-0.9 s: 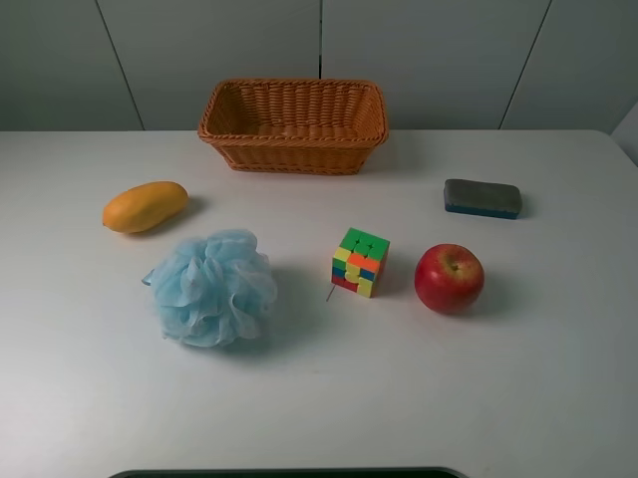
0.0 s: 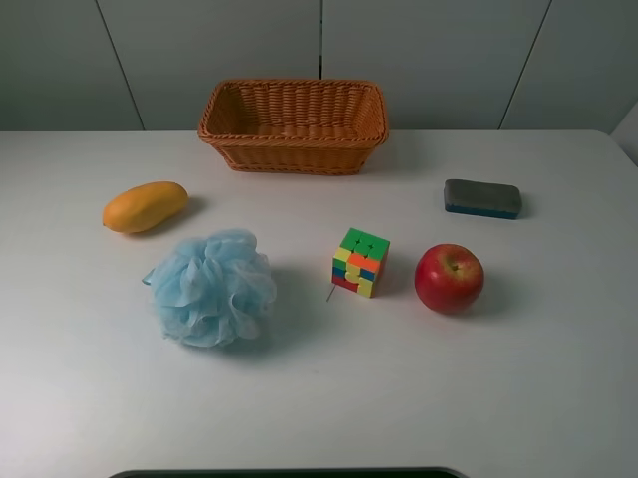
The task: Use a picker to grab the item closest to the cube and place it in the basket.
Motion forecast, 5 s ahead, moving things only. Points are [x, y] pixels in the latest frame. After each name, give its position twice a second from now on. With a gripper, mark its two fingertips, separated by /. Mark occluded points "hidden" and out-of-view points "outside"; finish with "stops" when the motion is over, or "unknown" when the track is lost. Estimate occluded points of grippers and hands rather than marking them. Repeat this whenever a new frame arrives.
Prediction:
red apple: [450, 278] [450, 278] [450, 278] [450, 278] [450, 278] [450, 278] [450, 272] [425, 105] [321, 12] [293, 98] [288, 115]
black robot gripper: outside [556, 129]/[552, 116] [485, 181]/[485, 168] [423, 253]/[450, 229] [420, 282]/[468, 249] [419, 294]/[466, 260] [419, 289]/[466, 256] [394, 118]/[442, 89] [301, 20]/[336, 7] [275, 102]/[302, 84] [272, 102]/[304, 79]

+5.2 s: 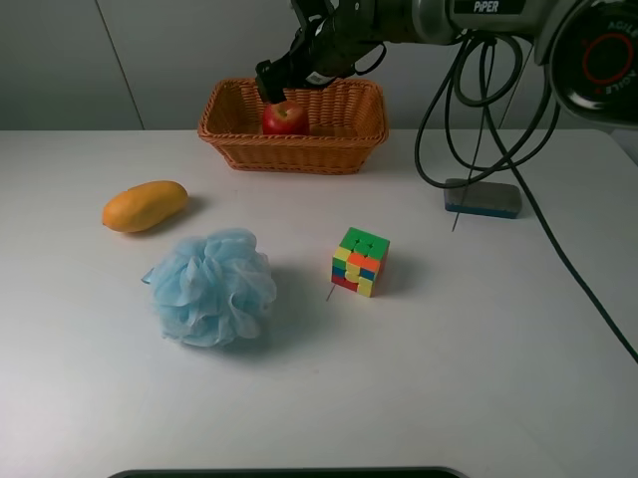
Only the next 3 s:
black robot gripper: [271, 102]/[304, 77] [280, 62]/[313, 33] outside outside outside outside outside

